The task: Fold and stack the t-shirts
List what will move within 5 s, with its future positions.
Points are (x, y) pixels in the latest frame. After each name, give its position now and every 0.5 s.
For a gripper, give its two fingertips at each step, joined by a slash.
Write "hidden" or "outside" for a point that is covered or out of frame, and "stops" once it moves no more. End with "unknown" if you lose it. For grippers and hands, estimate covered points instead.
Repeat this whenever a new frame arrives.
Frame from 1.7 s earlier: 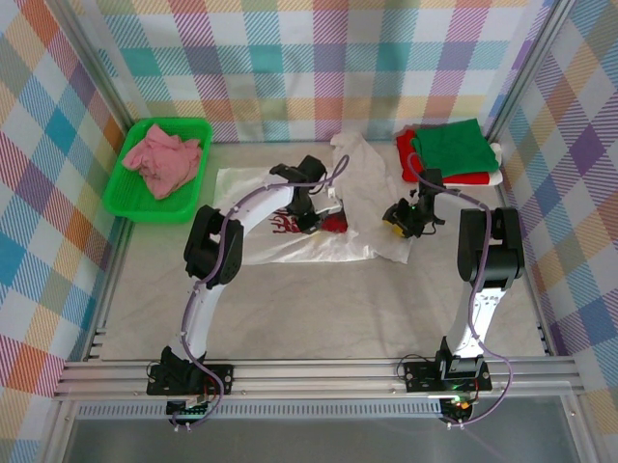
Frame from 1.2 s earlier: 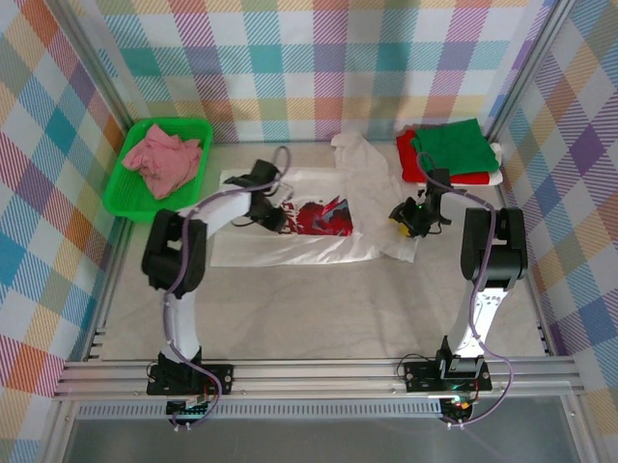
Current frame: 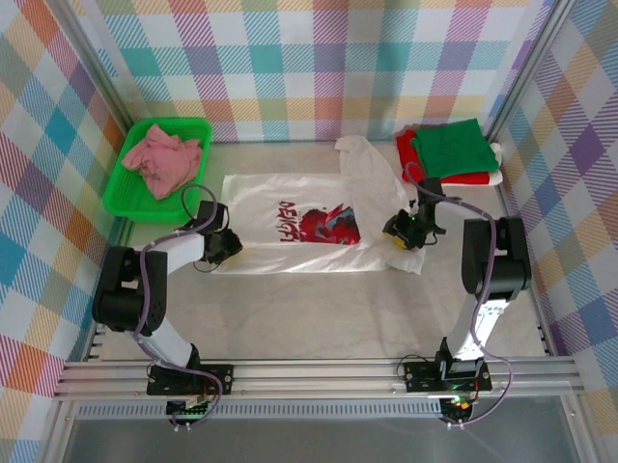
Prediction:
white t-shirt with red print: (324, 218) (324, 235) (324, 247) (324, 257) (324, 267) stops
robot's left gripper: (228, 252)/(235, 248) (227, 269)/(235, 264) (237, 240)/(245, 236) (233, 267)/(240, 262) (234, 237)/(243, 232) (220, 211)/(236, 205) (216, 217)/(235, 212) (227, 216)/(227, 215) (224, 210)/(224, 210) stops
robot's right gripper: (386, 234)/(395, 241) (390, 247)/(400, 254) (383, 224)/(393, 231) (386, 254)/(395, 261) (385, 209)/(395, 216) (363, 163)/(378, 166) (359, 167)/(382, 168) (366, 167)/(374, 167) (369, 152)/(369, 152) (344, 162)/(359, 159) (344, 180)/(359, 175)

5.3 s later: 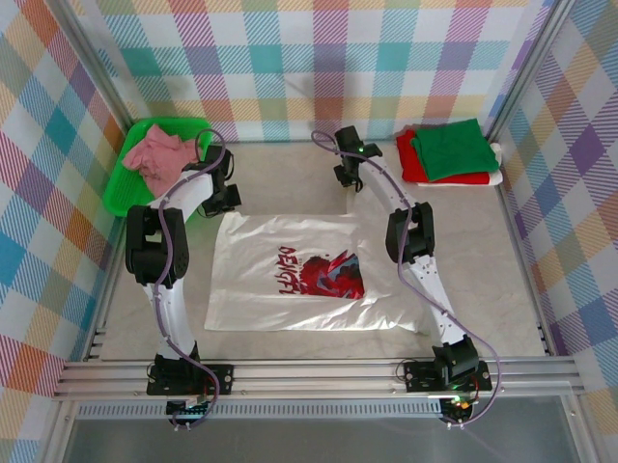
white t-shirt with red print: (324, 267) (324, 267) (324, 267) (325, 264) (324, 263) (324, 263) (324, 263) (325, 261) (325, 258) (325, 252) (323, 250)
robot's left gripper: (226, 209)/(226, 209) (227, 209)/(227, 209) (227, 211)/(227, 211) (224, 213)/(224, 213) (223, 212)/(224, 212) (223, 212)/(224, 212) (223, 212)/(224, 212) (223, 209)/(223, 209) (215, 207)/(215, 207) (214, 194)/(214, 194) (211, 209)/(211, 209)
robot's right gripper: (348, 178)/(356, 175) (350, 176)/(355, 174) (353, 170)/(353, 169) (363, 147)/(363, 147) (365, 146)/(373, 145) (365, 160)/(382, 162) (369, 157)/(369, 157) (370, 136)/(370, 136) (382, 132)/(382, 132) (394, 123)/(395, 123) (404, 140)/(404, 140)

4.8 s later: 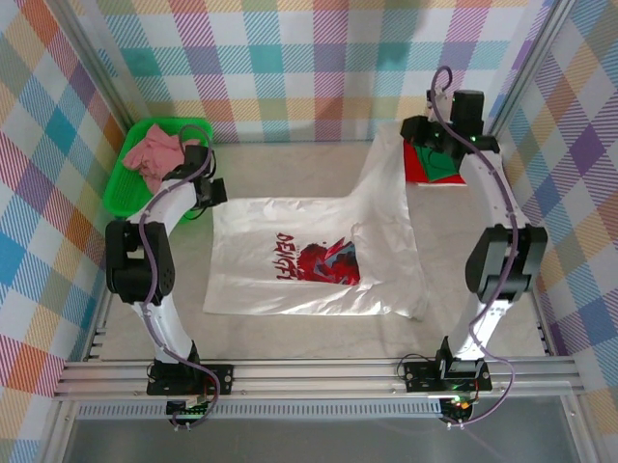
white t-shirt with red print: (323, 247) (322, 256) (320, 264) (320, 266) (321, 271) stops
robot's left gripper: (212, 198)/(212, 198) (211, 206)/(211, 206) (209, 223)/(209, 223) (209, 221)/(209, 221) (197, 257)/(207, 253) (234, 236)/(244, 236) (255, 243)/(264, 244) (255, 245)/(263, 246) (255, 244)/(261, 245) stops
robot's right gripper: (401, 127)/(401, 127) (392, 153)/(392, 153) (399, 184)/(399, 184) (402, 194)/(402, 194) (405, 236)/(411, 237) (395, 232)/(402, 234) (386, 247)/(402, 250) (392, 255)/(394, 255) (397, 253)/(397, 253) (389, 262)/(400, 264) (382, 277)/(395, 280)

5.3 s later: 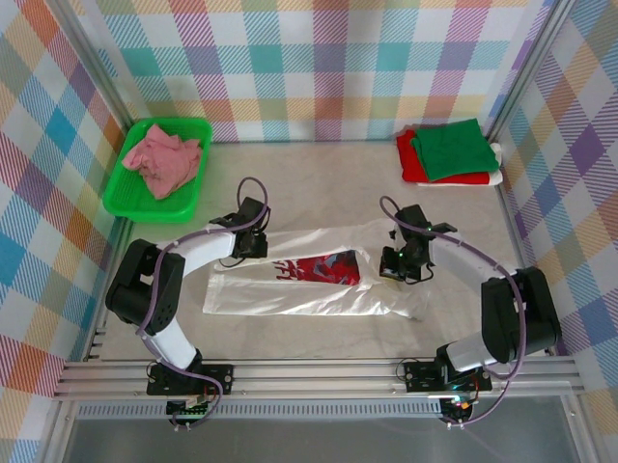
robot's right gripper: (383, 275)/(383, 275) (380, 266)/(381, 266) (377, 275)/(389, 278) (379, 271)/(379, 271) (382, 279)/(388, 280) (384, 261)/(384, 261) (375, 273)/(375, 273) (368, 272)/(380, 275) (388, 281)/(401, 290) (396, 274)/(396, 275) (404, 320)/(404, 320)

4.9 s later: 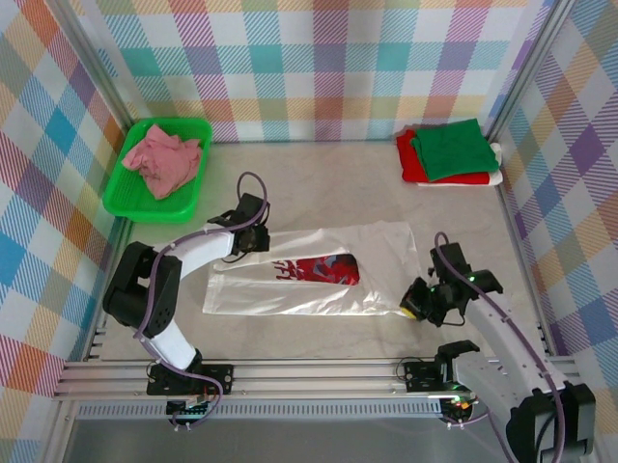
white t-shirt with red print: (320, 272) (319, 274) (316, 265) (313, 256) (310, 250) (307, 255) (315, 242) (315, 240) (314, 238) (314, 230) (314, 225)
robot's left gripper: (253, 240)/(262, 240) (255, 235)/(265, 235) (235, 239)/(244, 236) (232, 271)/(241, 267) (256, 243)/(265, 240) (259, 251)/(267, 249) (259, 264)/(269, 261) (279, 193)/(286, 191) (284, 187)/(290, 184) (289, 173)/(295, 170) (262, 171)/(273, 166)
robot's right gripper: (403, 308)/(403, 308) (406, 274)/(414, 281) (381, 252)/(384, 253) (347, 194)/(351, 196) (357, 176)/(365, 179) (365, 209)/(370, 212) (335, 170)/(340, 173) (340, 164)/(343, 166) (341, 174)/(342, 175) (343, 167)/(345, 168) (344, 156)/(354, 160)

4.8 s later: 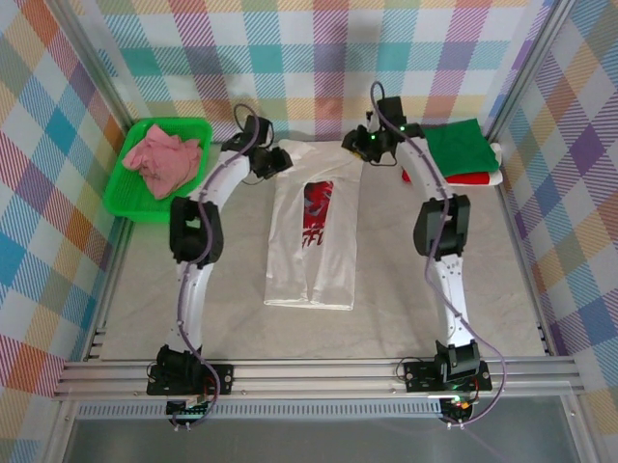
white t-shirt with red print: (314, 225) (314, 224) (315, 224) (315, 224) (315, 224) (315, 224) (315, 224) (314, 227) (312, 232) (312, 240) (314, 240)
robot's left gripper: (278, 170)/(287, 165) (251, 247)/(265, 242) (264, 299)/(276, 294) (259, 300)/(271, 296) (262, 301)/(274, 297) (274, 298)/(281, 296) (275, 297)/(278, 296) (275, 298)/(276, 298) (275, 301)/(276, 301) (278, 332)/(279, 332) (285, 311)/(286, 310)
robot's right gripper: (343, 147)/(349, 152) (353, 257)/(364, 261) (350, 290)/(360, 295) (345, 290)/(354, 295) (345, 293)/(354, 298) (346, 295)/(355, 301) (342, 301)/(351, 307) (341, 300)/(349, 305) (347, 302)/(347, 302) (359, 328)/(359, 328) (359, 306)/(359, 306)

